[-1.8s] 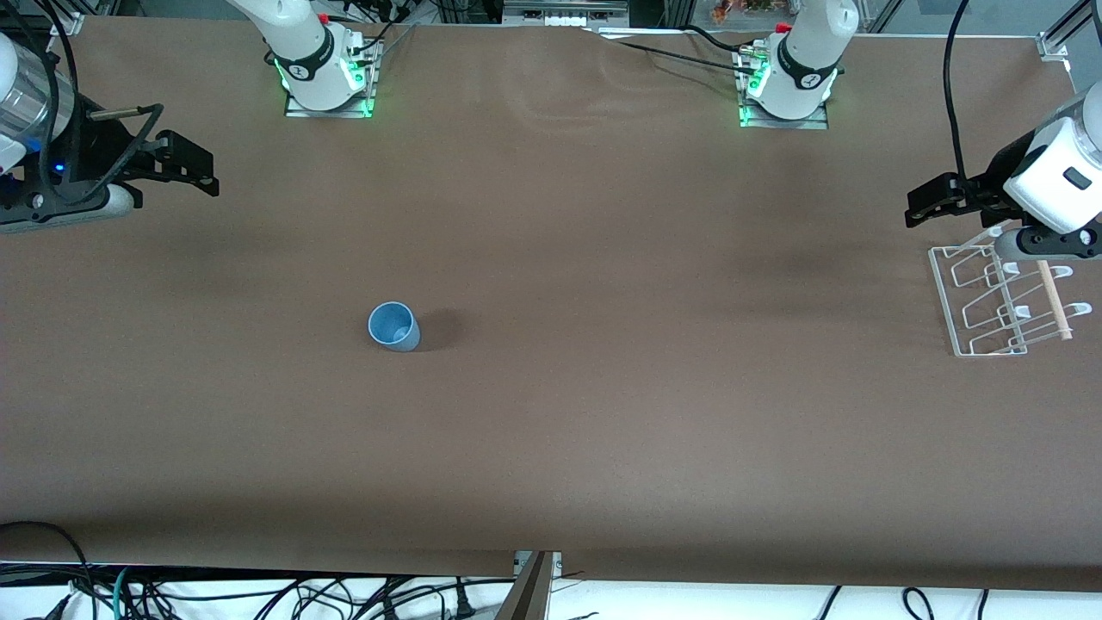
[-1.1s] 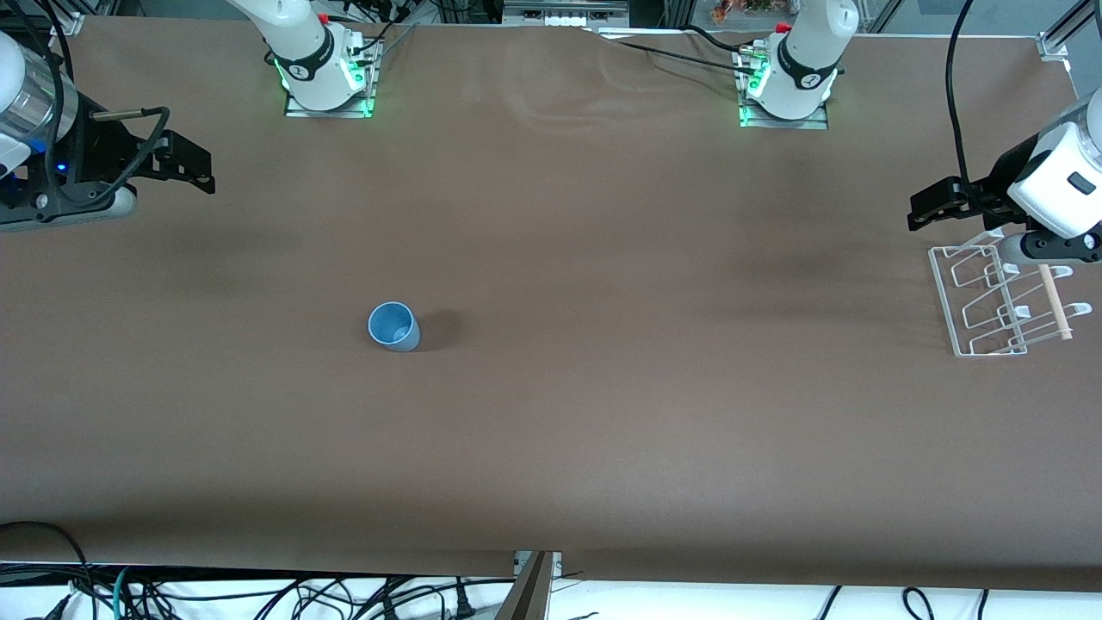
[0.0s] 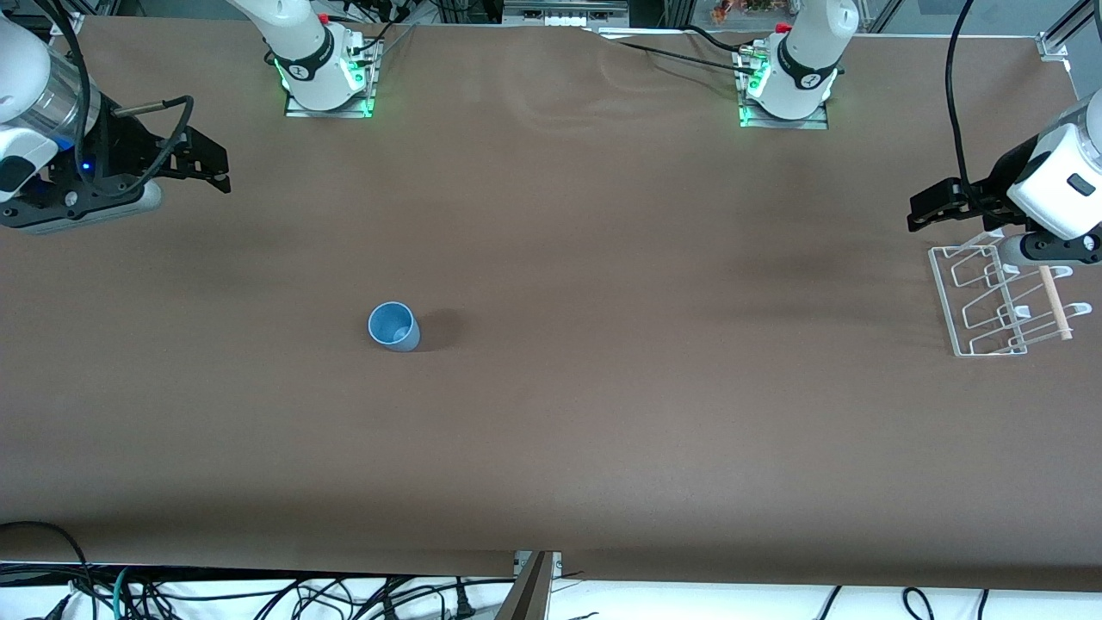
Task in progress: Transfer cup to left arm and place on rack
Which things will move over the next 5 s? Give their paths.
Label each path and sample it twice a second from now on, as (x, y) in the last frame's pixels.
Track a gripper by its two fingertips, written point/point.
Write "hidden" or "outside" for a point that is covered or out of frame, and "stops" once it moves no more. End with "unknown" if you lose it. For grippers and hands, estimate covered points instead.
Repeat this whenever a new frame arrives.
blue plastic cup: (394, 325) (394, 325) (394, 325) (394, 325) (394, 325) (401, 323) (417, 312) (464, 275) (552, 213) (592, 200) (613, 200)
robot's left gripper: (912, 224)/(982, 223) (912, 224)/(982, 223) (912, 224)/(982, 223) (912, 224)/(982, 223) (913, 225)/(983, 224) (907, 229)/(976, 228) (907, 231)/(975, 230) (845, 239)/(902, 256) (779, 239)/(821, 285) (733, 211)/(756, 274) (694, 188)/(708, 258)
robot's right gripper: (154, 203)/(225, 187) (166, 214)/(235, 198) (227, 272)/(286, 260) (343, 323)/(392, 316) (339, 325)/(387, 317) (352, 326)/(383, 322) (390, 316)/(392, 316) (430, 267)/(432, 267) (522, 194)/(524, 195) (583, 182)/(585, 184) (587, 182)/(589, 184)

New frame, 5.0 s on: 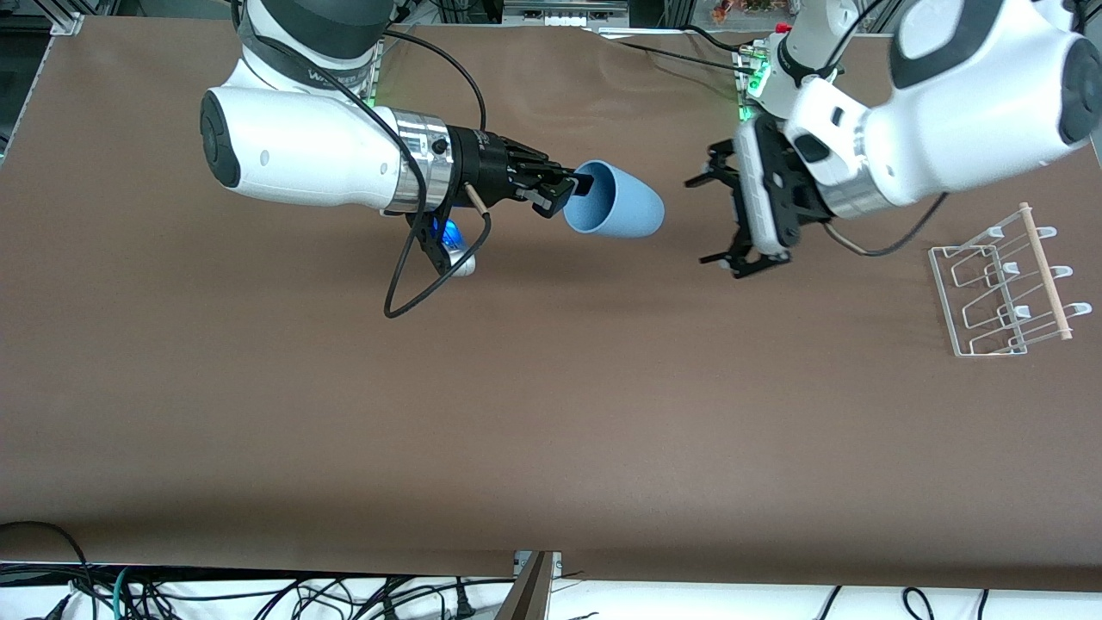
blue plastic cup: (613, 200) (613, 202) (611, 205) (609, 208) (610, 213) (626, 221) (784, 263) (977, 288) (1088, 331) (1077, 340) (1058, 346)
robot's left gripper: (690, 188)/(704, 257) (640, 179)/(651, 249) (621, 188)/(634, 256) (608, 199)/(618, 253) (610, 205)/(620, 254) (624, 210)/(635, 259) (779, 242)/(792, 288) (1012, 260)/(1035, 302) outside outside outside
robot's right gripper: (587, 182)/(589, 184) (587, 183)/(589, 184) (585, 186)/(587, 187) (585, 189)/(587, 190) (577, 183)/(592, 198) (503, 199)/(535, 244) (427, 217)/(459, 254) (305, 199)/(354, 210) (161, 174)/(227, 169) (126, 197)/(199, 189) (125, 219)/(199, 208)

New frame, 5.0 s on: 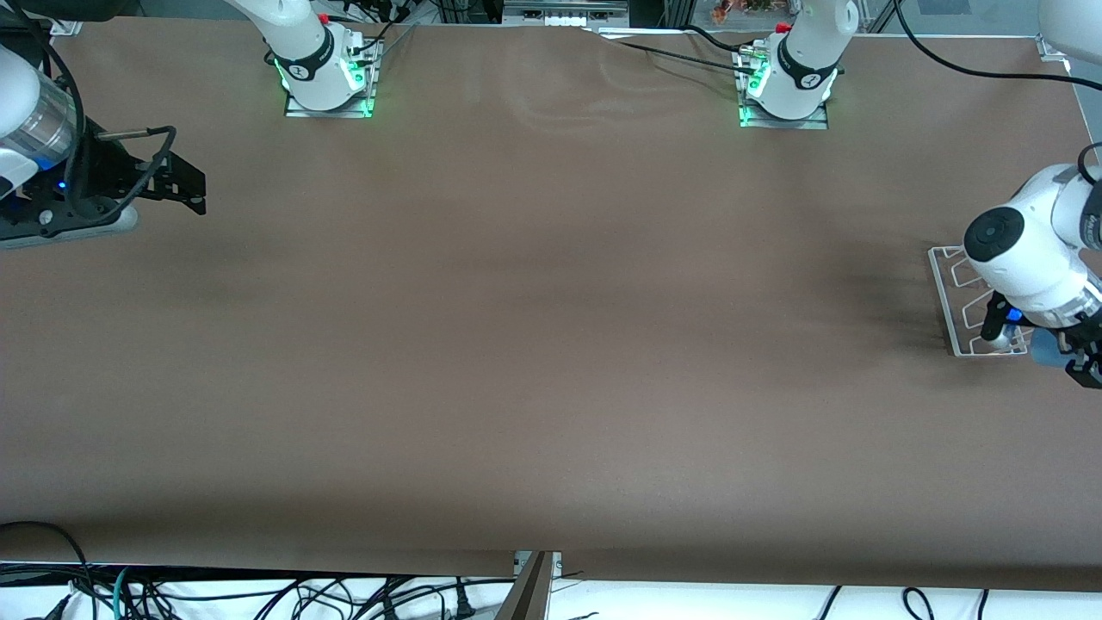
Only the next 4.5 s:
blue plastic cup: (1057, 346) (1054, 320) (1050, 314) (1028, 316) (1005, 319) (994, 320) stops
robot's left gripper: outside outside outside/(1099, 342) (1093, 303)/(1082, 338) (1100, 296)/(1085, 344) outside (1071, 261)/outside (1007, 252)/(1086, 272) (974, 228)/(1045, 233) (941, 204)/(1009, 205)

